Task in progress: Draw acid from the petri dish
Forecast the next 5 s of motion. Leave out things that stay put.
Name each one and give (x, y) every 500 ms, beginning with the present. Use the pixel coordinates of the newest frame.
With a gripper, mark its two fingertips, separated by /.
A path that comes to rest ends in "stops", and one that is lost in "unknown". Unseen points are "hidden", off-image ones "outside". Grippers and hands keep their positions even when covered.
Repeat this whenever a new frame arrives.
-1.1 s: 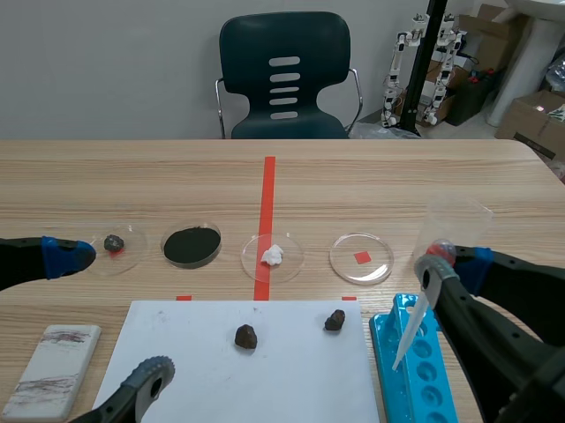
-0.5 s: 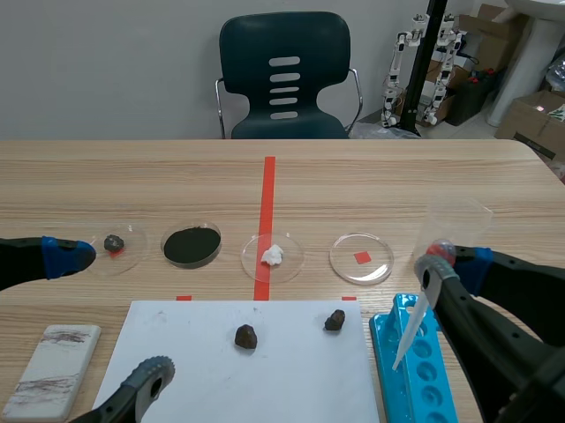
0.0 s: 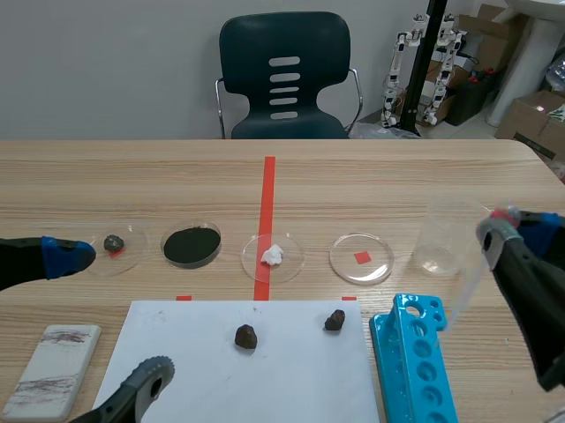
clear plastic dropper with red-banded bulb: (478, 269) (478, 183) (416, 163) (381, 179) (375, 210) (365, 220) stops
robot's right gripper: (491, 238)/(499, 233) (490, 150)/(497, 147) (420, 139)/(425, 136) (386, 154)/(390, 152) (380, 187)/(384, 185) (370, 195)/(374, 193) stops

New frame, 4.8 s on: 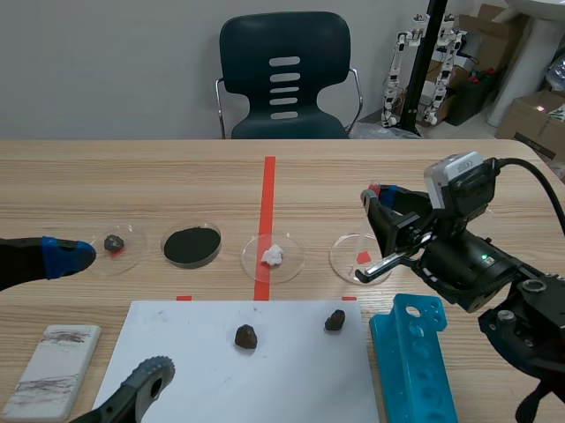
clear plastic dropper with red-banded bulb: (365, 221) (365, 220) (381, 179) (408, 190) (417, 249) (418, 264) stops
robot's right gripper: (368, 198)/(375, 194) (369, 197)/(376, 194) (381, 147)/(390, 142) (415, 165)/(427, 159) (426, 225)/(440, 215) (431, 238)/(445, 227) stops

